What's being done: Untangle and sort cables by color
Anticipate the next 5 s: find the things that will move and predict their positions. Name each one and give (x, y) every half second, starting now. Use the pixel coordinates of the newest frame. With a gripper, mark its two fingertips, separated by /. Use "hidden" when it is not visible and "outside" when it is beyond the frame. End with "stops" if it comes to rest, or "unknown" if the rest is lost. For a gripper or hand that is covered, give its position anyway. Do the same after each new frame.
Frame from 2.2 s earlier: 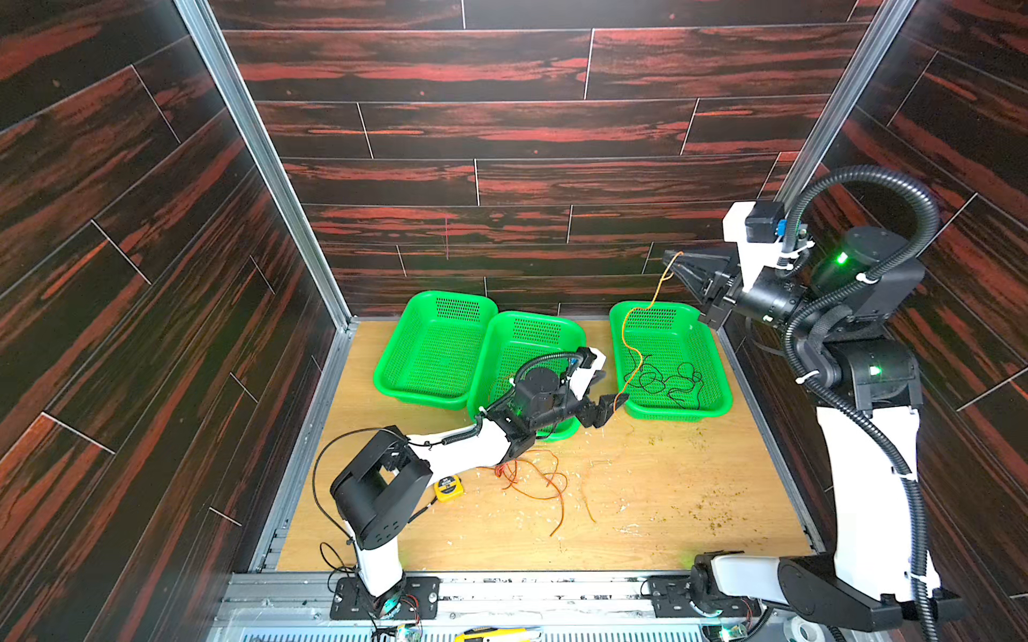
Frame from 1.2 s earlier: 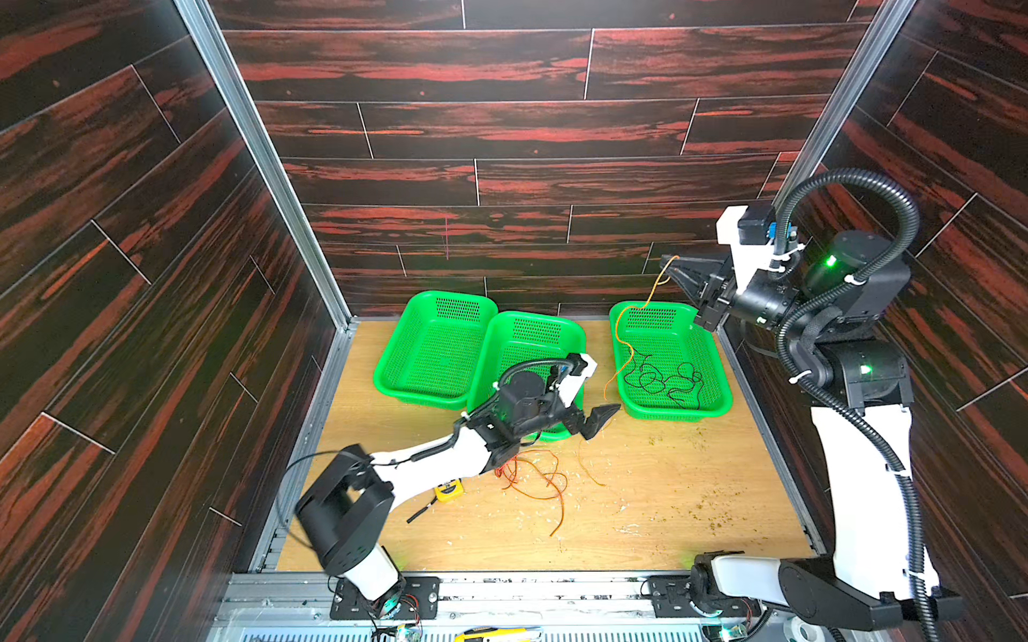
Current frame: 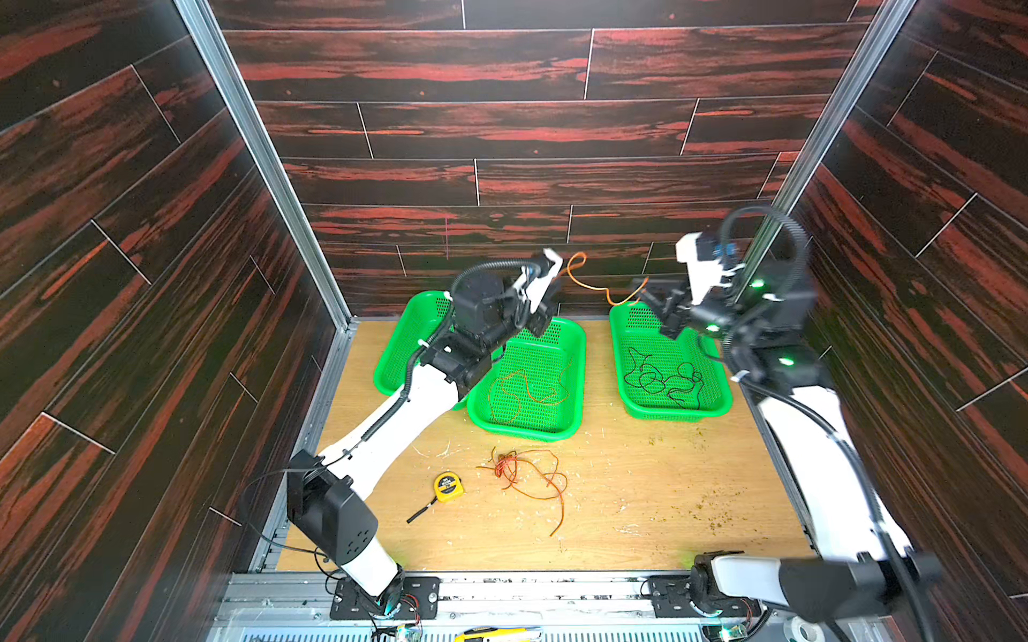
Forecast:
orange cable: (573, 294) (562, 332) (547, 366) (538, 386) stops
thin red cable: (530, 473) (530, 473) (530, 473) (530, 473) (531, 474) (533, 477) (532, 469) (527, 445) (533, 422) (540, 422) (544, 425)
red-orange cable: (538, 485) (538, 485) (538, 485) (538, 485) (539, 486) (541, 489) (538, 476) (532, 442) (538, 416) (546, 416) (548, 417)
red-orange cable: (520, 470) (520, 470) (520, 470) (520, 470) (521, 472) (524, 476) (521, 471) (519, 448) (527, 422) (532, 425) (536, 428)
robot's left gripper: (557, 282)/(559, 283) (541, 355)/(553, 363) (510, 377)/(534, 397) (485, 412)/(511, 431) (519, 439)/(538, 464) (536, 454)/(542, 465) (531, 446)/(533, 447) (521, 421)/(522, 422) (523, 395)/(525, 396) (536, 396)/(537, 397) (542, 398)/(543, 400)
robot's right gripper: (632, 285)/(633, 284) (600, 325)/(600, 324) (574, 326)/(574, 326) (539, 348)/(556, 342) (571, 367)/(596, 354) (596, 430)/(619, 425) (595, 429)/(613, 426) (593, 423)/(607, 419) (586, 425)/(590, 423) (575, 466)/(581, 449) (543, 455)/(551, 435)

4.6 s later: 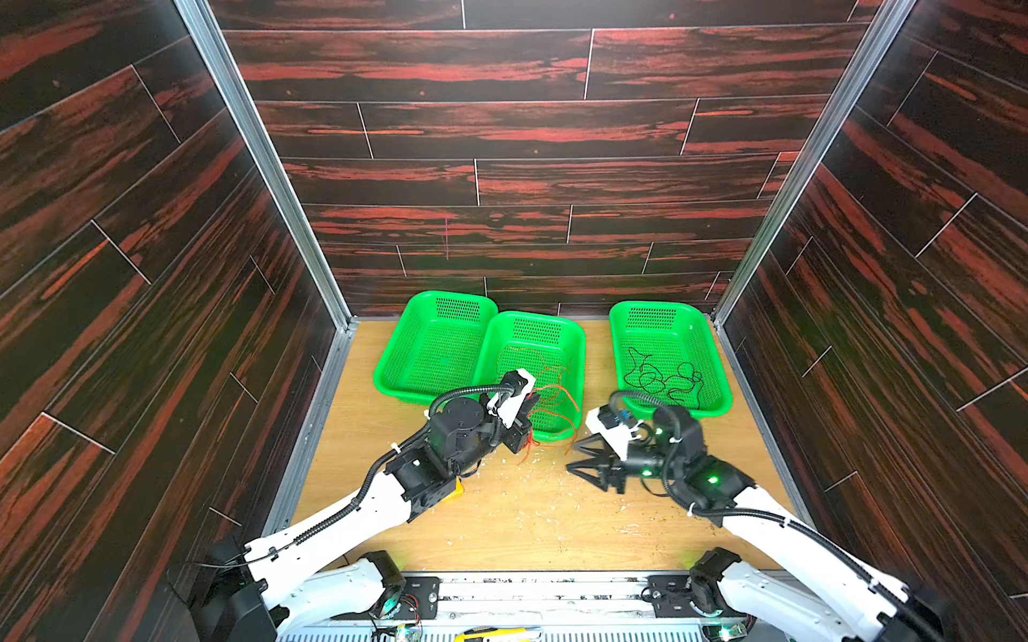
thin red cable: (541, 422) (545, 425) (549, 424) (578, 433) (591, 436) (627, 426) (639, 411) (583, 388) (479, 313) (446, 349) (442, 359)
red-orange cable: (548, 416) (548, 417) (543, 414) (541, 417) (528, 421) (497, 424) (486, 439) (518, 468) (528, 487) stops
red-orange cable: (533, 425) (537, 429) (535, 424) (532, 420) (518, 424) (489, 428) (477, 439) (510, 465) (520, 481) stops
robot's left gripper: (537, 396)/(539, 397) (542, 399)/(543, 401) (526, 393)/(527, 394) (489, 388)/(491, 389) (450, 398)/(452, 399) (425, 405)/(427, 405) (425, 410)/(427, 411) (472, 420)/(473, 421) (485, 432)/(486, 433) (482, 434)/(483, 435) (480, 425)/(481, 426)
robot's right gripper: (566, 467)/(571, 448) (541, 452)/(548, 433) (567, 435)/(568, 434) (638, 414)/(638, 414) (661, 414)/(662, 414) (703, 415)/(704, 415) (707, 407)/(708, 407) (640, 346)/(641, 345) (511, 272)/(511, 271) (460, 313)/(462, 311) (464, 321)/(485, 300)

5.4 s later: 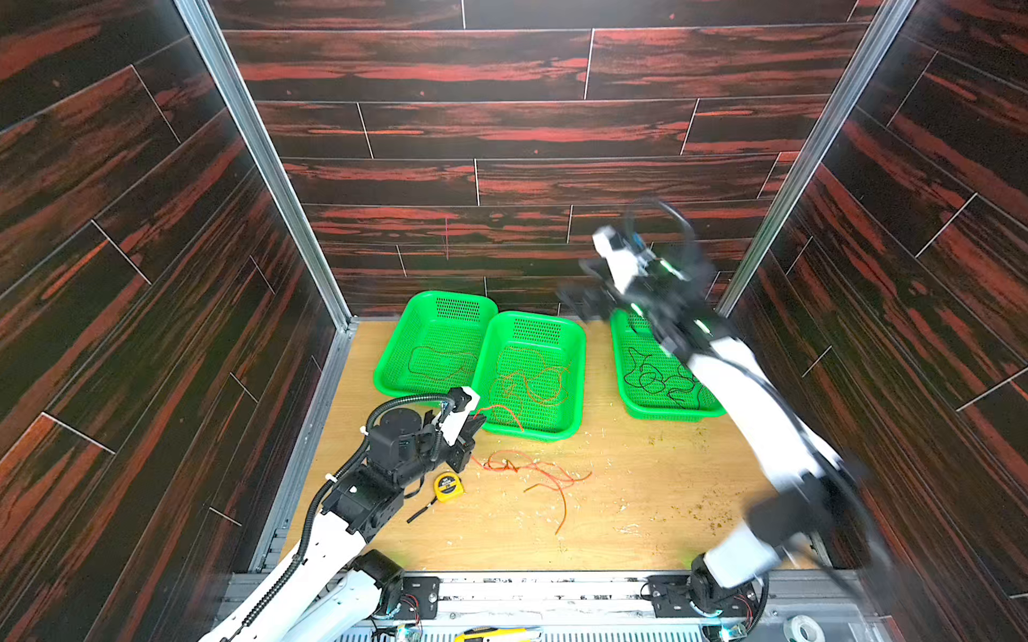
red-orange cable: (530, 473) (533, 458) (540, 451) (543, 438) (539, 419) (549, 412) (565, 422) (563, 418) (556, 429) (564, 432) (563, 439)
red-orange cable: (522, 467) (527, 455) (532, 446) (535, 437) (530, 419) (533, 414) (537, 417) (528, 407) (537, 421) (543, 424) (545, 425)
robot's left gripper: (484, 418)/(485, 419) (489, 405)/(490, 406) (497, 395)/(498, 397) (506, 396)/(508, 397) (486, 399)/(487, 400) (468, 402)/(469, 403) (458, 402)/(459, 403) (458, 387)/(459, 388) (488, 387)/(489, 389) (495, 381)/(497, 382) (490, 379)/(491, 380)
robot's right gripper: (557, 291)/(579, 266) (566, 433)/(571, 415) (541, 440)/(545, 429) (534, 421)/(534, 421) (581, 401)/(582, 401) (633, 393)/(634, 392) (653, 408)/(654, 408) (624, 424)/(628, 423) (620, 410)/(637, 395) (596, 416)/(608, 390) (632, 387)/(656, 370)

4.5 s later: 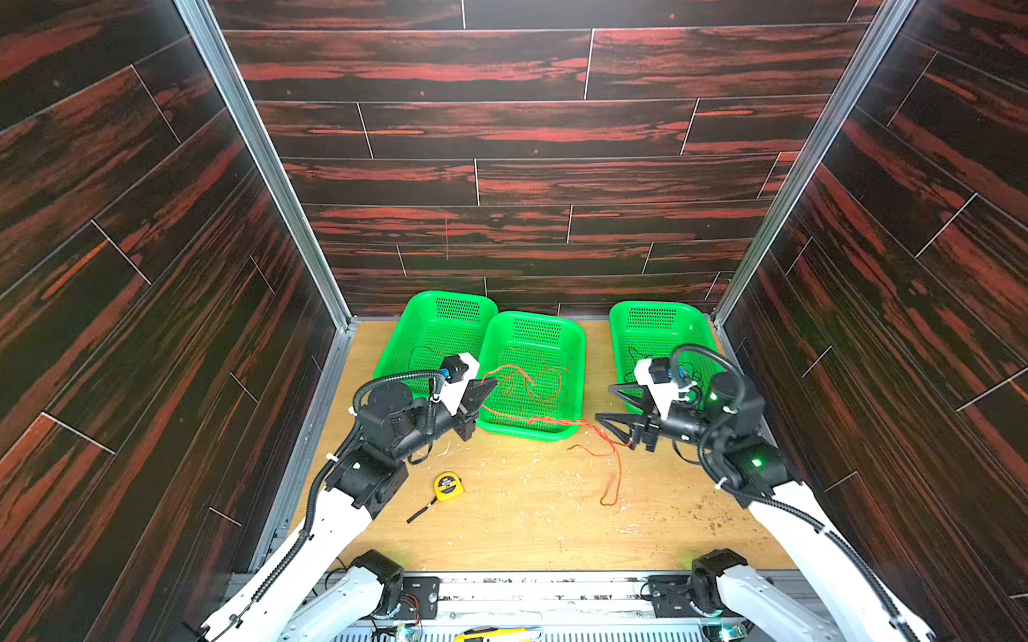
red-orange cable: (564, 432) (563, 439) (562, 444) (561, 439) (561, 435) (558, 436) (556, 438) (556, 439) (550, 445) (545, 454) (555, 465)
red-orange cable: (543, 424) (545, 425) (547, 425) (552, 423) (557, 421) (557, 421) (557, 423) (558, 428) (557, 436) (556, 444) (564, 449)
robot's left gripper: (495, 381)/(497, 382) (490, 379)/(491, 380) (504, 385)/(505, 387) (501, 375)/(502, 377) (463, 376)/(490, 394) (513, 402)/(528, 417) (518, 398)/(529, 410) (526, 400)/(532, 406) (533, 407)/(534, 408) (535, 415)/(536, 416) (544, 421)/(545, 422)
robot's right gripper: (596, 416)/(608, 390) (632, 387)/(656, 370) (566, 433)/(578, 405) (557, 433)/(557, 431) (558, 427)/(558, 426) (549, 425)/(550, 424) (545, 429)/(546, 428) (542, 432)/(543, 431) (540, 437)/(541, 434) (548, 431)/(554, 415) (539, 414)/(545, 397)

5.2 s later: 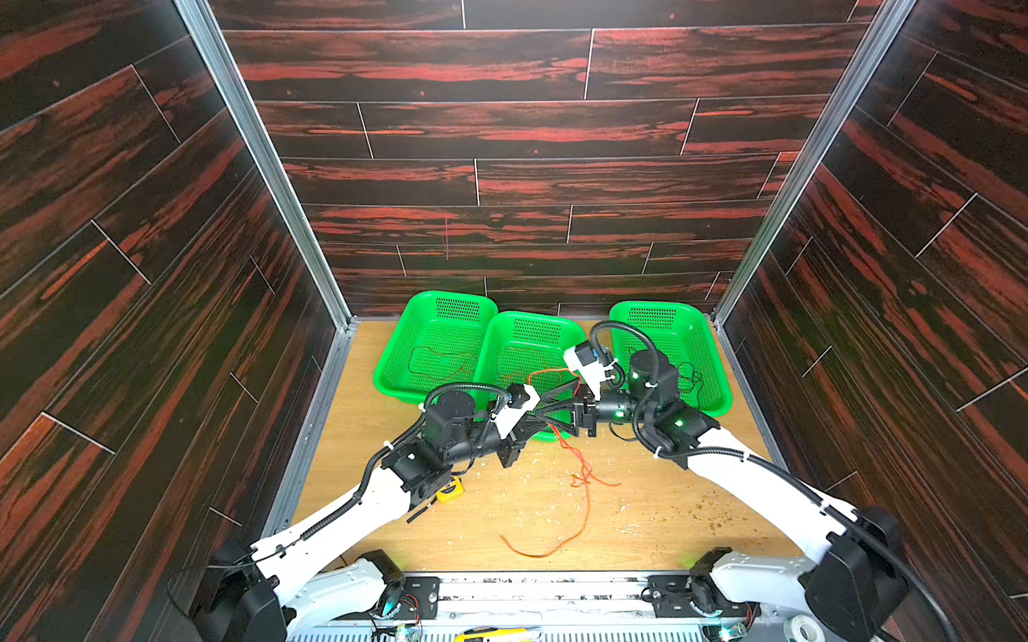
red-orange cable: (562, 470) (576, 467) (571, 465) (538, 465) (588, 407) (613, 402) (648, 416) (610, 440) (598, 407) (549, 325) (466, 318)
red-orange cable: (570, 451) (578, 453) (573, 451) (548, 441) (544, 423) (519, 412) (487, 407) (490, 417) (475, 402) (435, 375) (436, 389)
robot's left gripper: (547, 422)/(548, 424) (549, 426)/(550, 428) (549, 430)/(550, 432) (543, 427)/(543, 429) (520, 423)/(521, 425) (492, 414)/(493, 416) (444, 398)/(446, 399) (463, 396)/(465, 397) (442, 374)/(443, 375) (387, 354)/(390, 354) (395, 364)/(398, 365)
robot's right gripper: (536, 413)/(540, 399) (529, 412)/(532, 403) (530, 411)/(531, 410) (581, 387)/(581, 387) (625, 387)/(626, 387) (656, 392)/(657, 392) (715, 399)/(716, 399) (653, 393)/(654, 393) (650, 358)/(650, 358) (619, 279)/(620, 279) (515, 261)/(516, 261)

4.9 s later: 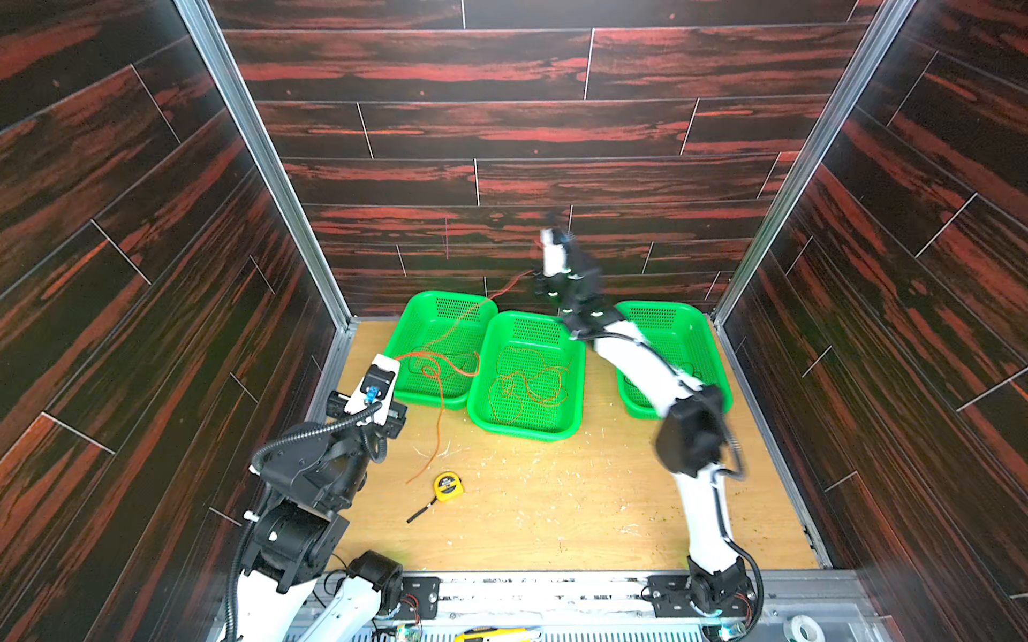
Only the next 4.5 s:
red-orange cable: (469, 315) (455, 330) (442, 348) (437, 356) stops
red-orange cable: (435, 387) (439, 396) (443, 401) (439, 384) (435, 337) (429, 314) (431, 338) (433, 357) stops
robot's left gripper: (393, 362)/(396, 363) (397, 373)/(399, 374) (401, 374)/(403, 375) (400, 350)/(402, 351) (389, 293)/(391, 294) (388, 266)/(390, 266) (405, 307)/(409, 308) (396, 325)/(434, 333) (431, 316)/(460, 324) (449, 312)/(471, 317)
robot's right gripper: (533, 260)/(534, 260) (486, 294)/(486, 294) (459, 331)/(479, 318) (468, 345)/(493, 326) (506, 336)/(534, 318) (566, 373)/(599, 353) (579, 400)/(613, 383) (578, 404)/(611, 394) (567, 384)/(598, 384) (587, 389)/(611, 390)

